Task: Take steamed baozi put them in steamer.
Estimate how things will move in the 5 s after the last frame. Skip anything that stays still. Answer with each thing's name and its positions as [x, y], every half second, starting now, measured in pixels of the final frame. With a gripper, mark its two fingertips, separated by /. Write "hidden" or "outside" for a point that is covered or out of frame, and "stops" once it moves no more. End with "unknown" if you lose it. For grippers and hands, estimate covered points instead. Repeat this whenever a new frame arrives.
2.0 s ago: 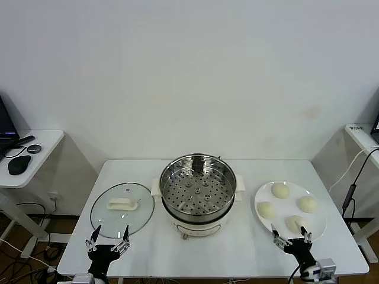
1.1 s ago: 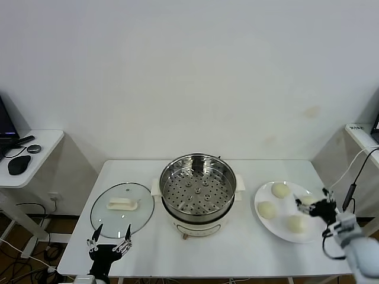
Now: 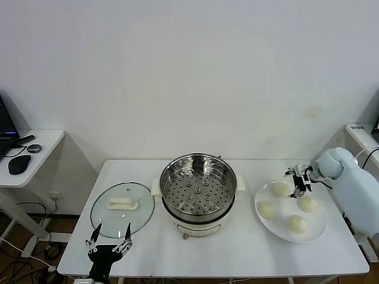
white baozi: [281, 190] [281, 190] [281, 190] [280, 190] [279, 186] [265, 167] [224, 146] [207, 156] [200, 164] [192, 171] [192, 173]
robot's right gripper: [283, 178]/[287, 196] [280, 179]/[284, 197] [280, 181]/[284, 199] [280, 183]/[283, 200] [281, 182]/[283, 194] [263, 152]/[265, 165] [215, 140]/[225, 152] [194, 157]/[209, 163] [187, 167]/[202, 170] [185, 171]/[199, 173] [184, 167]/[204, 172]

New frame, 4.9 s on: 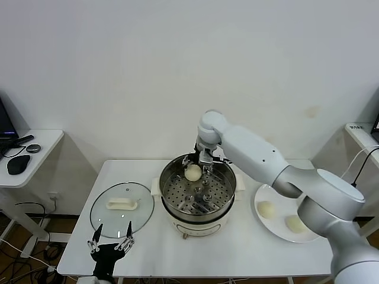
white baozi: [266, 209] [266, 209] [266, 209] [266, 209] [266, 209] [266, 209] [266, 209] [266, 208] [269, 184] [236, 171] [200, 173]
robot's left gripper: [102, 224]/[129, 222] [102, 224]/[129, 222] [102, 223]/[130, 221] [102, 225]/[129, 223] [102, 227]/[129, 225] [102, 229]/[129, 226] [103, 230]/[130, 228] [104, 230]/[131, 228] [108, 226]/[134, 224] [110, 221]/[137, 220] [111, 215]/[139, 214]
robot's right gripper: [185, 170]/[203, 174] [192, 146]/[210, 159] [246, 136]/[254, 156] [268, 175]/[273, 195] [266, 192]/[271, 211] [264, 197]/[269, 216] [264, 200]/[269, 219] [267, 203]/[269, 215] [270, 178]/[273, 190] [236, 152]/[240, 165] [196, 172]/[199, 185]

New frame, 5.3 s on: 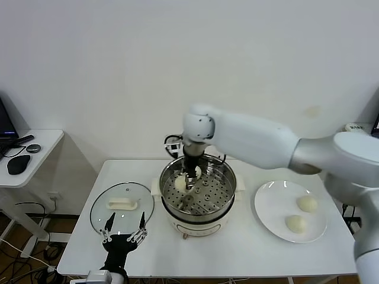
white baozi: [184, 183] [180, 186] [176, 189] stops
white baozi: [296, 224] [296, 224] [296, 224] [296, 224] [296, 224] [296, 224] [296, 224] [296, 223] [295, 214] [265, 179] [227, 165]
robot's left gripper: [114, 213]/[142, 213] [117, 212]/[146, 211] [122, 213]/[149, 212] [118, 215]/[145, 214] [113, 222]/[141, 221] [114, 224]/[141, 223] [114, 225]/[141, 224] [115, 225]/[142, 225] [117, 224]/[144, 223] [115, 219]/[142, 218] [113, 220]/[140, 218]
robot's right gripper: [183, 179]/[186, 192] [178, 182]/[179, 196] [183, 169]/[186, 189] [237, 152]/[240, 173] [289, 194]/[296, 216] [300, 210]/[310, 232] [294, 213]/[302, 233] [292, 214]/[299, 234] [293, 212]/[297, 226] [264, 170]/[267, 184] [213, 156]/[223, 171]

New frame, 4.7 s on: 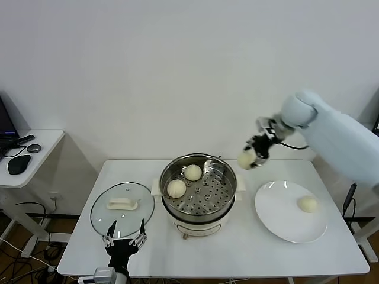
white baozi: [247, 159] [213, 169] [202, 185] [195, 203] stops
robot's left gripper: [115, 220]/[142, 219] [112, 219]/[139, 217] [110, 218]/[138, 215] [111, 217]/[138, 214] [111, 217]/[138, 214] [112, 218]/[139, 215] [112, 215]/[139, 213] [109, 220]/[136, 218] [108, 226]/[135, 223] [109, 228]/[135, 225] [109, 229]/[136, 226]
robot's right gripper: [240, 155]/[245, 169] [203, 163]/[215, 177] [195, 186]/[211, 194] [186, 204]/[204, 207] [186, 208]/[204, 208] [185, 191]/[208, 196] [229, 150]/[240, 170] [290, 165]/[295, 186] [303, 182]/[309, 202] [302, 192]/[308, 211] [303, 194]/[309, 213]

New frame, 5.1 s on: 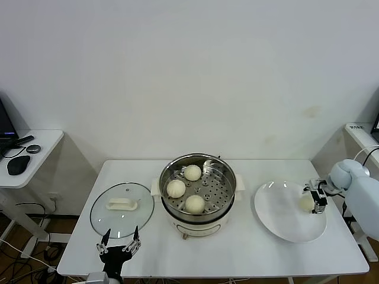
white baozi: [307, 204] [307, 202] [303, 194] [262, 178] [221, 162] [218, 172] [216, 182] stops
robot's left gripper: [110, 229]/[136, 226] [110, 229]/[136, 226] [111, 224]/[137, 222] [110, 218]/[137, 216] [110, 212]/[137, 210] [109, 210]/[137, 207] [111, 210]/[138, 207] [109, 211]/[136, 208] [105, 210]/[132, 206] [96, 198]/[124, 203] [117, 194]/[122, 207]
robot's right gripper: [303, 194]/[309, 213] [304, 195]/[308, 210] [300, 188]/[303, 201] [258, 153]/[261, 167] [219, 155]/[223, 170] [209, 172]/[213, 185] [211, 175]/[216, 190] [208, 156]/[210, 177] [223, 94]/[208, 111] [291, 136]/[270, 136] [313, 171]/[291, 167]

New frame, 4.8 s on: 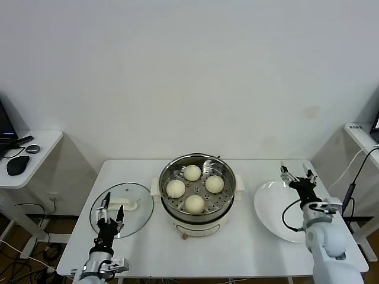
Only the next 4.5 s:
glass lid with cream handle: [122, 210] [122, 210] [122, 210] [122, 210] [122, 209] [122, 209] [120, 210] [113, 210] [99, 209] [101, 203]
robot's left gripper: [107, 192]/[123, 204] [116, 192]/[115, 206] [113, 190]/[114, 205] [113, 188]/[116, 203] [116, 184]/[119, 198] [114, 183]/[120, 195] [114, 189]/[116, 193] [104, 191]/[105, 192] [84, 192]/[86, 193] [78, 183]/[80, 185]
robot's right gripper: [307, 163]/[286, 159] [318, 182]/[296, 177] [324, 189]/[302, 182] [328, 191]/[305, 185] [329, 193]/[306, 186] [331, 195]/[307, 188] [329, 195]/[305, 189] [329, 194]/[305, 187] [325, 196]/[302, 190] [321, 201]/[298, 195]

